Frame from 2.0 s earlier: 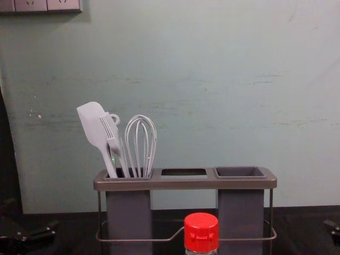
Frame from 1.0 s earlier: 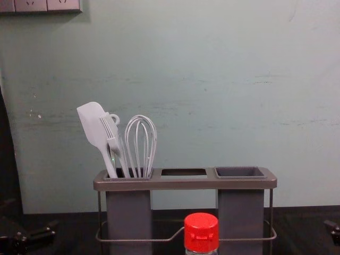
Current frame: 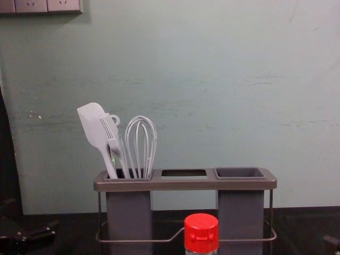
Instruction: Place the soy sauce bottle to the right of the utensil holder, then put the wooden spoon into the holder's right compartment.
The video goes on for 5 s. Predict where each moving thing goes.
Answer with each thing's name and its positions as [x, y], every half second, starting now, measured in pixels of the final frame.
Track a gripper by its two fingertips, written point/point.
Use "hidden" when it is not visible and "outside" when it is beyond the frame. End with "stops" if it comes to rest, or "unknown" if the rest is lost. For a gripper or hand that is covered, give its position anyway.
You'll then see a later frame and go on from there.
soy sauce bottle with red cap: [201, 249] [201, 249] [201, 249] [201, 249] [201, 249] [201, 249] [208, 247] [237, 233] [302, 224] [338, 228] [338, 222]
right gripper: [327, 241]/[339, 218] [305, 239]/[339, 216] [261, 234]/[308, 210] [170, 248]/[226, 218] [148, 245]/[202, 212] [158, 235]/[194, 215] [178, 227]/[205, 211] [209, 197]/[238, 182] [279, 177]/[303, 164] [329, 177]/[339, 166] [328, 167]/[339, 157]

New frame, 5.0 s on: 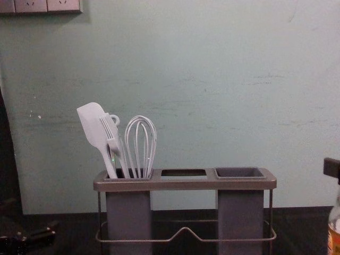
soy sauce bottle with red cap: [338, 222] [320, 208] [313, 209] [306, 211] [301, 213] [297, 215] stops
right gripper: [328, 167]/[339, 157] [307, 152]/[327, 149] [301, 156]/[321, 153] [295, 159]/[315, 157] [291, 163]/[311, 161] [286, 165]/[312, 162] [285, 145]/[324, 139] [248, 134]/[289, 121] [193, 174]/[238, 158] [178, 195]/[224, 175] [177, 189]/[224, 169]

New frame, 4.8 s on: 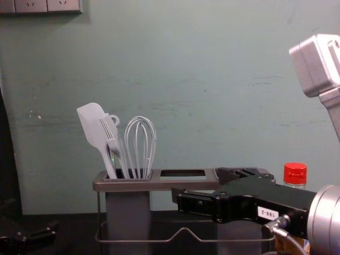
right gripper: [177, 195]/[223, 175] [176, 180]/[225, 159] [179, 202]/[231, 179] [185, 251]/[239, 233] [188, 254]/[242, 246] outside outside outside outside outside outside

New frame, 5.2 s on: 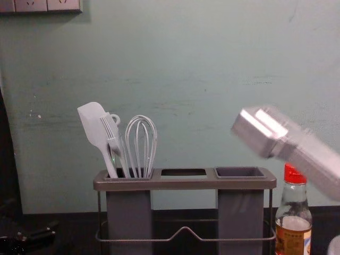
wooden spoon: hidden [293, 213] [312, 158] [311, 160] [312, 158] [302, 113] [283, 73] [264, 75] [244, 76] [229, 86] [225, 96]
right gripper: outside [239, 199]/[288, 181] [259, 135]/[316, 121] [258, 138]/[316, 122] [259, 134]/[317, 120] [250, 75]/[307, 66] [236, 20]/[289, 19] [228, 20]/[273, 26] [220, 20]/[257, 34] [206, 36]/[241, 46] [199, 46]/[236, 55]

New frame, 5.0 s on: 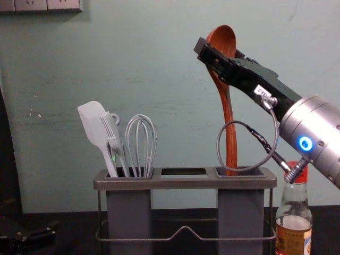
wooden spoon: [225, 96] [230, 104] [206, 150] [222, 170] stops
right gripper: [199, 46]/[236, 55] [205, 55]/[242, 64] [208, 47]/[250, 58] [229, 17]/[274, 27] [263, 0]/[311, 0] outside outside outside outside [337, 194]/[339, 183] [316, 196]/[339, 185]

